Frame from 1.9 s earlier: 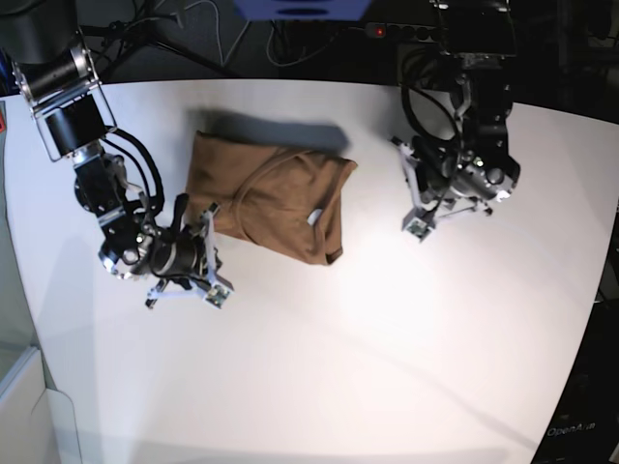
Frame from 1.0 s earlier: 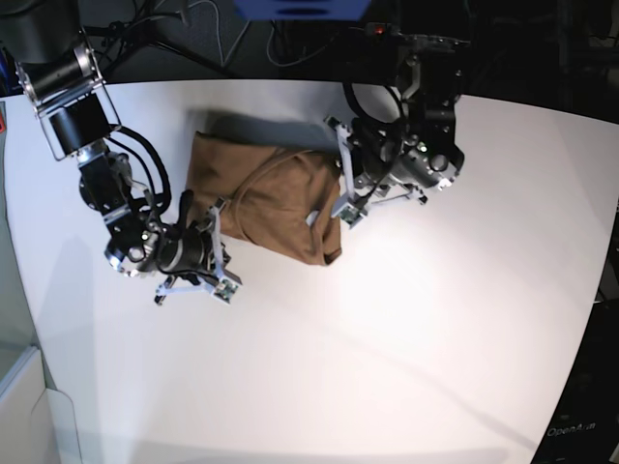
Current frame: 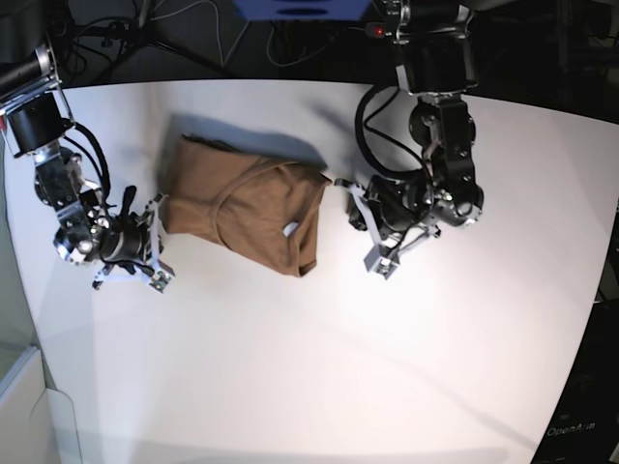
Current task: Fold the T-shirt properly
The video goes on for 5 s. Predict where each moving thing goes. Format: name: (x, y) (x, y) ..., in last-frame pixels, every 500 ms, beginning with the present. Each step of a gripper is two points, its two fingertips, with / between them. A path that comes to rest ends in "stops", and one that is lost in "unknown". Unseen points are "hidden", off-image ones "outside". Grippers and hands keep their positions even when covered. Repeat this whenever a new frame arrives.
brown folded T-shirt: (248, 203) (249, 201) (256, 198) (271, 210) (285, 221) (284, 234) stops
robot's left gripper: (360, 215)/(358, 214) (363, 215)/(361, 214) (370, 216)/(368, 215) (391, 216)/(389, 215) (395, 212)/(393, 211) (410, 190)/(408, 189) (420, 191)/(418, 190) (388, 232)/(386, 231) (353, 235)/(351, 234) (336, 258)/(334, 257) (357, 264)/(356, 263)
robot's right gripper: (162, 251)/(161, 251) (173, 220)/(173, 221) (169, 167)/(168, 167) (234, 133)/(233, 134) (300, 138)/(300, 139) (307, 181)/(307, 181) (284, 169)/(283, 170) (209, 169)/(208, 170) (189, 214)/(189, 215) (237, 184)/(236, 185) (223, 186)/(223, 187)

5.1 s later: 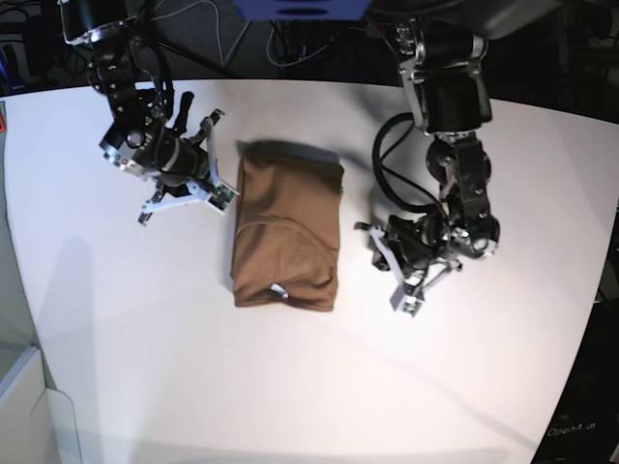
robot's left gripper: (375, 261)/(373, 260) (500, 183)/(498, 182) (527, 123)/(525, 122) (514, 55)/(512, 54) (455, 14)/(453, 13) (405, 31)/(404, 30) (373, 23)/(371, 23) (383, 42)/(381, 42) (389, 40)/(387, 40) (382, 41)/(380, 40) (387, 35)/(386, 33)
robot's right gripper: (215, 190)/(214, 191) (123, 161)/(122, 162) (133, 81)/(132, 81) (132, 22)/(131, 22) (151, 2)/(151, 2) (192, 14)/(191, 14) (176, 22)/(175, 22) (160, 23)/(159, 23) (166, 21)/(166, 20) (183, 17)/(182, 17) (179, 19)/(178, 19)

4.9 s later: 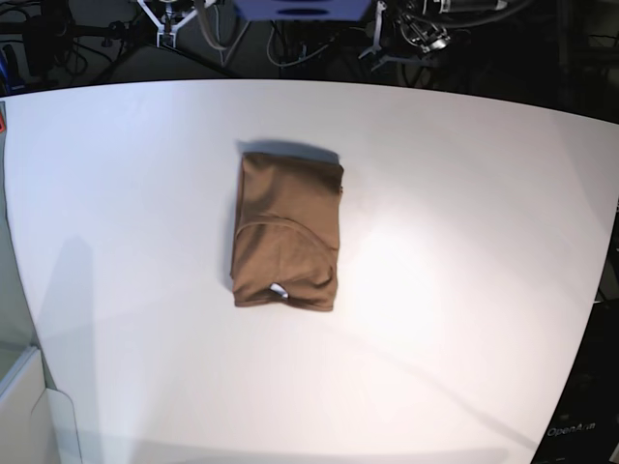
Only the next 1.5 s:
robot's right gripper: (178, 19)/(177, 19) (177, 28)/(177, 28) stops

